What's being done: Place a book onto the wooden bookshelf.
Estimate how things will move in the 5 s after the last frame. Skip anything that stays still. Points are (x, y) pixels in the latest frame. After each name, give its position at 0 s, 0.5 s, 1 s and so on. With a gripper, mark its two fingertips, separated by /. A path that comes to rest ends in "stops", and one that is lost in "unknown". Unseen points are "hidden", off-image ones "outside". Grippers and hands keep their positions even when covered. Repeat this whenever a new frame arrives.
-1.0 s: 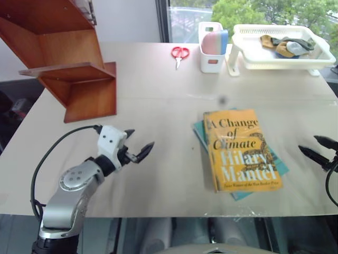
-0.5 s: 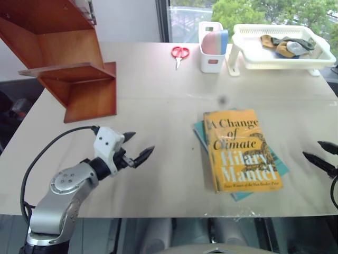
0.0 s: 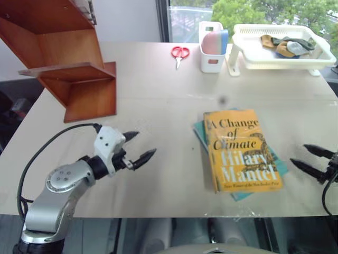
orange paperback book: (239, 149) (217, 149) (212, 147) (198, 146) (198, 146) (200, 124) (206, 71) (114, 30) (57, 39) (55, 47) (54, 52)
teal book: (238, 150) (219, 151) (215, 150) (215, 150) (215, 150) (215, 150) (215, 150) (216, 151) (215, 148) stops
left gripper: (139, 132)/(156, 149) (128, 126)/(136, 155) (127, 130)/(134, 158) (139, 135)/(146, 160) (165, 140)/(164, 151) (174, 125)/(171, 129) (171, 84)/(168, 86) (98, 19)/(101, 28) (39, 33)/(42, 41) (20, 33)/(32, 61) (17, 39)/(30, 75)
right gripper: (303, 145)/(290, 159) (256, 144)/(249, 162) (253, 125)/(246, 145) (234, 123)/(229, 143) (251, 133)/(252, 160) (267, 131)/(268, 158) (283, 108)/(282, 130) (286, 91)/(286, 110) (285, 78)/(286, 97) (288, 75)/(290, 94) (291, 72)/(294, 91)

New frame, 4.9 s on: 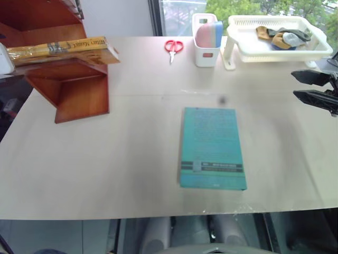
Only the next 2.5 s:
orange paperback book: (53, 52) (56, 52) (59, 52) (63, 51) (54, 52) (56, 52)
left gripper: (6, 36)/(19, 75) (60, 47)/(76, 75) (114, 57)/(132, 75) (149, 59)/(173, 65) (124, 63)/(151, 65) (137, 119)/(160, 124)
right gripper: (291, 73)/(293, 92) (292, 68)/(300, 88) (293, 64)/(307, 83) (293, 60)/(312, 80) (291, 62)/(307, 81) (274, 134)/(276, 150)

